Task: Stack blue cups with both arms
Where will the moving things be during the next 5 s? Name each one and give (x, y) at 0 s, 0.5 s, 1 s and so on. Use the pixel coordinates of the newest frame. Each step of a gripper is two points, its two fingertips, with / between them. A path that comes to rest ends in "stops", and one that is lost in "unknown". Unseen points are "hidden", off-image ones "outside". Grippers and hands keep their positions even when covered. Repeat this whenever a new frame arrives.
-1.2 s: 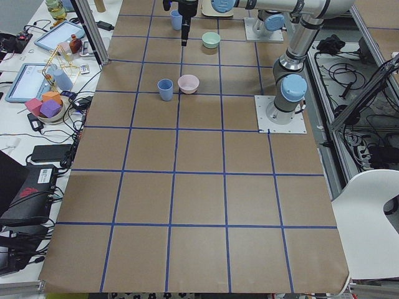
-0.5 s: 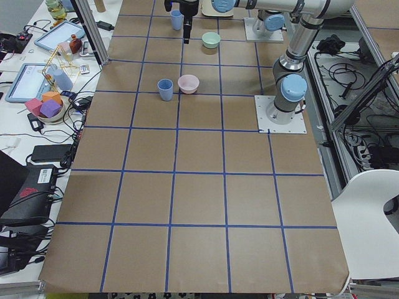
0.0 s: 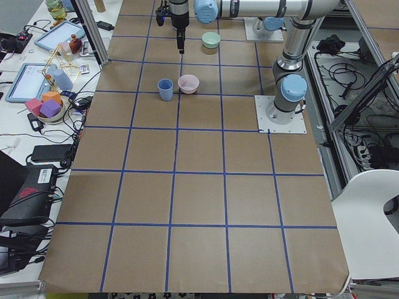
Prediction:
blue cup: (165, 90) (165, 90) (165, 90) (165, 87) (165, 75) (165, 63) (165, 55) stops
blue cup: hidden (176, 20) (176, 20) (177, 18) (180, 13) (182, 7) (182, 4) (176, 8) (169, 14) (167, 26) (165, 39)
right gripper: (181, 54)/(181, 50) (166, 73)/(164, 69) (163, 83)/(161, 79) (165, 83)/(165, 80) (165, 72)/(165, 68) (165, 60)/(165, 56) (165, 50)/(165, 46) (167, 44)/(166, 41) (170, 39)/(168, 36) (176, 41)/(175, 38) (182, 43)/(182, 40)
left gripper: outside outside outside (176, 16)/(176, 12) outside outside outside outside (170, 8)/(170, 5) (168, 20)/(168, 17) (165, 33)/(165, 29)

